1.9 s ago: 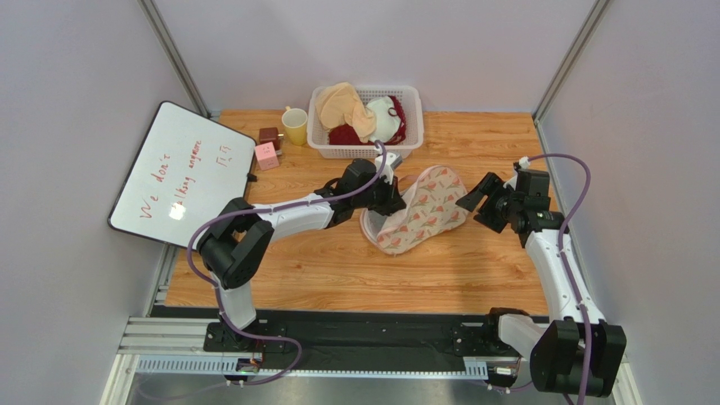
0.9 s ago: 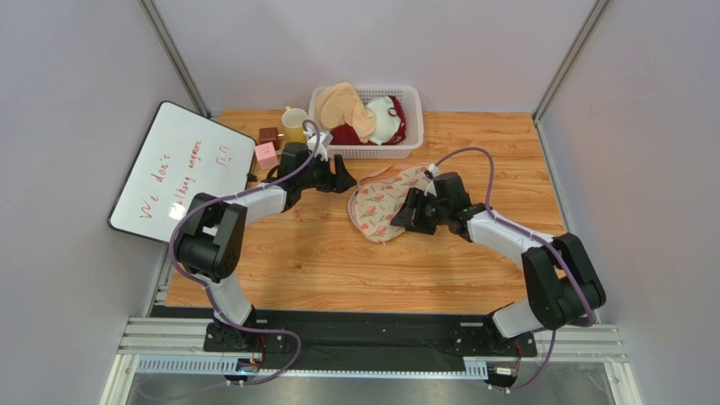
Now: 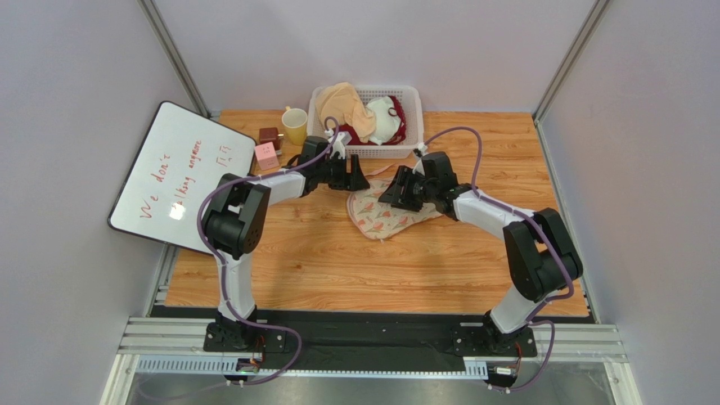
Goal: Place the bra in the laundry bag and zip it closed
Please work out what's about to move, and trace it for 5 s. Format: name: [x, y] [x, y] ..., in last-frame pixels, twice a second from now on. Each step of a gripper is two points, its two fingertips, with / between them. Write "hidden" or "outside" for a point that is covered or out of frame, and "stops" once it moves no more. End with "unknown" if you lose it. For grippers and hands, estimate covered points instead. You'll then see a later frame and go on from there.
robot's left gripper: [354, 185]/[370, 186] [350, 189]/[366, 190] [356, 189]/[361, 189] [355, 188]/[355, 188] [355, 188]/[355, 188] [355, 188]/[355, 188] [356, 189]/[356, 189] [348, 192]/[354, 192] [316, 191]/[331, 194] [348, 230]/[361, 237] [358, 236]/[363, 240]
robot's right gripper: [381, 199]/[393, 203] [397, 222]/[416, 231] [395, 227]/[410, 239] [384, 219]/[397, 232] [381, 220]/[394, 233] [373, 206]/[385, 221] [369, 198]/[377, 211] [372, 203]/[374, 209] [373, 209]/[375, 214] [375, 214]/[377, 219] [375, 217]/[377, 221]

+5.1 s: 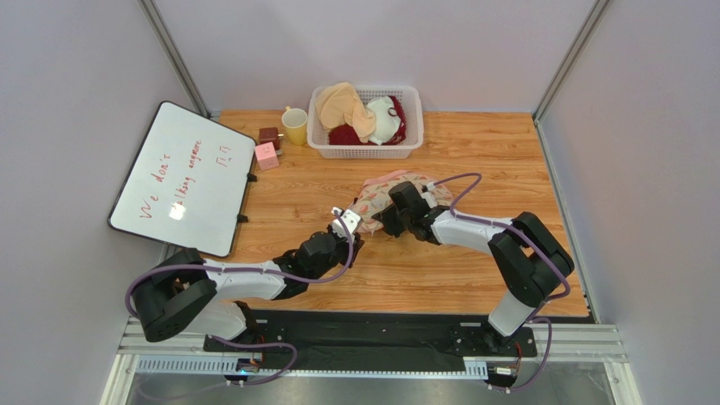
floral mesh laundry bag: [402, 200] [406, 202] [412, 202] [413, 202] [413, 203] [412, 205] [411, 211] [417, 215] [421, 216] stops
robot's left gripper: [358, 237]/[364, 241] [368, 235]/[377, 242] [377, 234]/[381, 237] [379, 232]/[379, 232] [377, 233]/[377, 233] [367, 241]/[367, 241] [378, 260]/[386, 269] [380, 251]/[388, 258] [381, 248]/[381, 248] [374, 249]/[374, 249] [379, 256]/[385, 263]
robot's right gripper: [375, 217]/[378, 222] [377, 220]/[379, 225] [384, 221]/[386, 225] [385, 220]/[387, 224] [387, 220]/[389, 224] [397, 226]/[400, 229] [395, 236]/[397, 239] stops

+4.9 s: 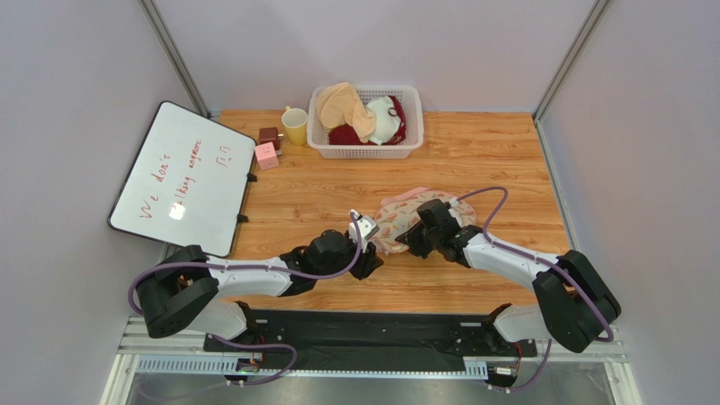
floral mesh laundry bag: [422, 219] [422, 219] [422, 219] [416, 217] [406, 216] [418, 222] [426, 225] [429, 226] [428, 227] [405, 224] [383, 224]
robot's left gripper: [377, 255]/[383, 261] [386, 252]/[392, 258] [382, 245]/[382, 245] [368, 248]/[368, 248] [378, 264]/[378, 264] [389, 270]/[389, 270] [393, 272]/[393, 272] [406, 276]/[406, 276] [399, 270]/[399, 270] [378, 277]/[378, 277] [385, 281]/[385, 281]
robot's right gripper: [398, 240]/[400, 243] [397, 241]/[400, 244] [396, 239]/[399, 242] [394, 238]/[397, 241] [386, 234]/[401, 243] [393, 252]/[409, 266] [411, 253]/[421, 273] [414, 259]/[421, 274] [424, 262]/[425, 262] [415, 256]/[416, 257] [400, 245]/[420, 256]

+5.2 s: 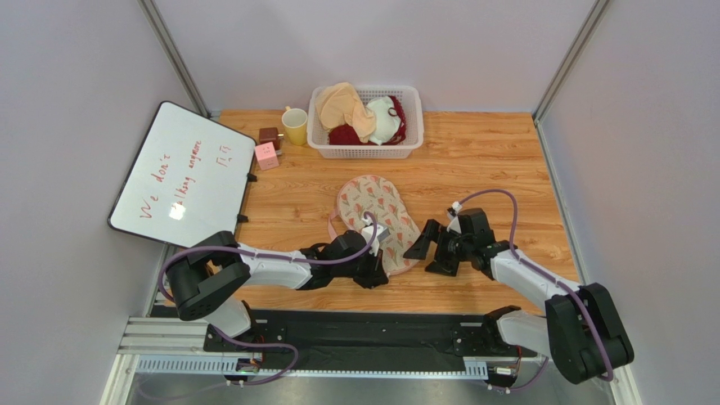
floral mesh laundry bag: [378, 224] [379, 228] [379, 228] [376, 226] [347, 237] [342, 242] [342, 242] [345, 246] [340, 257] [349, 265] [349, 266]
robot's left gripper: [388, 281]/[388, 281] [397, 285]/[397, 285] [395, 284]/[395, 284] [371, 271]/[371, 271] [380, 274]/[380, 274] [385, 270]/[385, 270] [378, 274]/[378, 274] [343, 277]/[343, 277] [352, 283]/[352, 283] [373, 276]/[373, 276] [371, 279]/[371, 279]
robot's right gripper: [404, 255]/[425, 268] [398, 266]/[414, 279] [409, 266]/[410, 267] [410, 262]/[410, 262] [388, 235]/[402, 245] [389, 256]/[403, 266] [387, 260]/[387, 261] [392, 258]/[392, 258] [380, 235]/[394, 248] [378, 257]/[393, 265] [370, 266]/[375, 269]

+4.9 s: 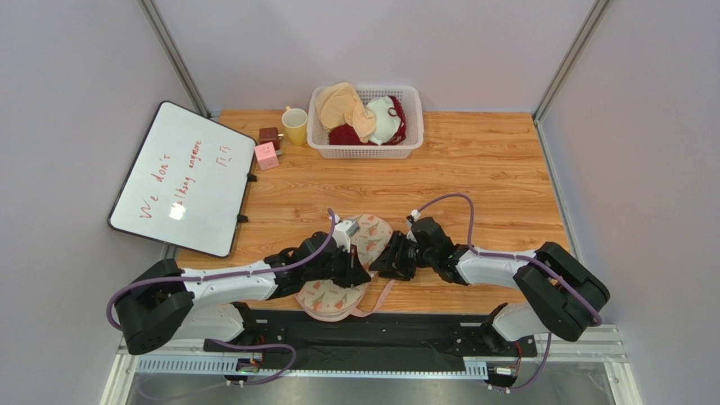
floral mesh laundry bag: [347, 268] [358, 261] [378, 236] [379, 234] [385, 232] [379, 231] [384, 233] [384, 239] [379, 238] [375, 226] [375, 225]
robot's left gripper: [371, 278]/[371, 278] [372, 284]/[372, 284] [363, 284]/[363, 284] [367, 282]/[367, 282] [377, 284]/[377, 284] [377, 284]/[377, 284] [364, 283]/[364, 283] [329, 273]/[329, 273] [333, 256]/[333, 256] [324, 270]/[339, 273] [325, 267]/[340, 269]
robot's right gripper: [370, 267]/[379, 273] [382, 255]/[382, 255] [399, 238]/[399, 239] [387, 245]/[404, 255] [382, 269]/[394, 277] [378, 263]/[381, 266] [393, 256]/[393, 256] [395, 268]/[395, 268] [395, 265]/[395, 265] [397, 240]/[414, 247] [382, 282]/[400, 291]

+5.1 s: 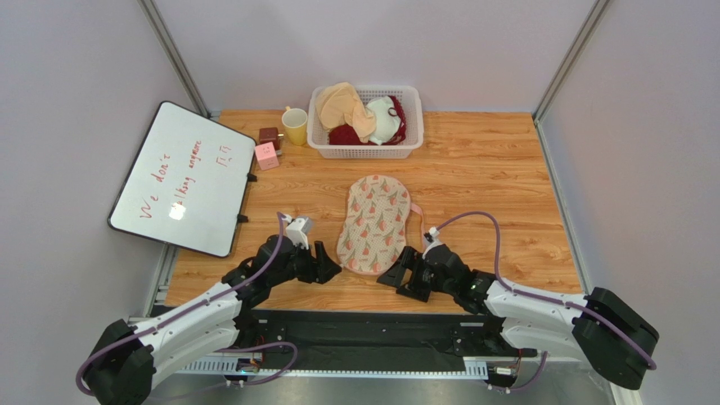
floral mesh laundry bag: [375, 225] [375, 225] [374, 224] [375, 222] [375, 221] [377, 222] [379, 227] [376, 229] [377, 238] [382, 242] [427, 221]
robot's left gripper: [324, 265]/[340, 268] [322, 267]/[337, 269] [334, 274]/[350, 281] [349, 265]/[362, 274] [351, 261]/[364, 270] [355, 260]/[356, 260] [346, 260]/[346, 260] [341, 258]/[341, 258] [339, 266]/[339, 266] [326, 263]/[335, 268] [334, 278]/[341, 280]
robot's right gripper: [378, 280]/[397, 290] [372, 266]/[377, 272] [380, 263]/[380, 263] [382, 257]/[382, 257] [380, 253]/[380, 253] [381, 254]/[382, 255] [387, 261]/[387, 262] [387, 262]/[387, 263] [390, 266]/[390, 267] [392, 270]/[392, 270] [408, 234]/[408, 235]

